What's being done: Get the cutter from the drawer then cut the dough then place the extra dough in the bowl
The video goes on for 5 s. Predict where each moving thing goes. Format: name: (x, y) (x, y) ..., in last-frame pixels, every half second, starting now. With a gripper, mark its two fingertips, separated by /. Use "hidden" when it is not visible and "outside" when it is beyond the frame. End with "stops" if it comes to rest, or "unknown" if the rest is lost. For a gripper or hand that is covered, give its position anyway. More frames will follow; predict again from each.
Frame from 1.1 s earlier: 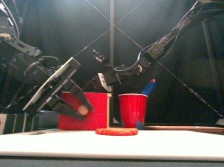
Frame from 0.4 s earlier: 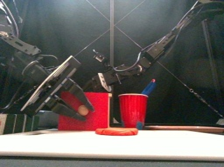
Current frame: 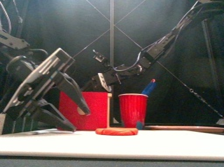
round metal cutter with handle: hidden hidden hidden hidden hidden hidden hidden hidden hidden (85, 99) (95, 73)
robot's left gripper: (64, 120)/(83, 100) (66, 89)/(79, 64) (68, 46)/(65, 31) (64, 48)/(63, 41) (61, 40)/(59, 32) (60, 41)/(58, 34) (59, 42)/(57, 35) (59, 42)/(57, 35) (59, 42)/(57, 35) (59, 46)/(57, 39) (59, 48)/(59, 41)
robot's right gripper: (80, 96)/(80, 96) (80, 95)/(80, 95) (79, 89)/(79, 89) (87, 66)/(88, 66) (90, 71)/(93, 78) (90, 87)/(92, 90) (89, 93)/(92, 95) (86, 96)/(89, 97) (88, 99)/(90, 99) (88, 82)/(89, 83) (96, 55)/(96, 56)

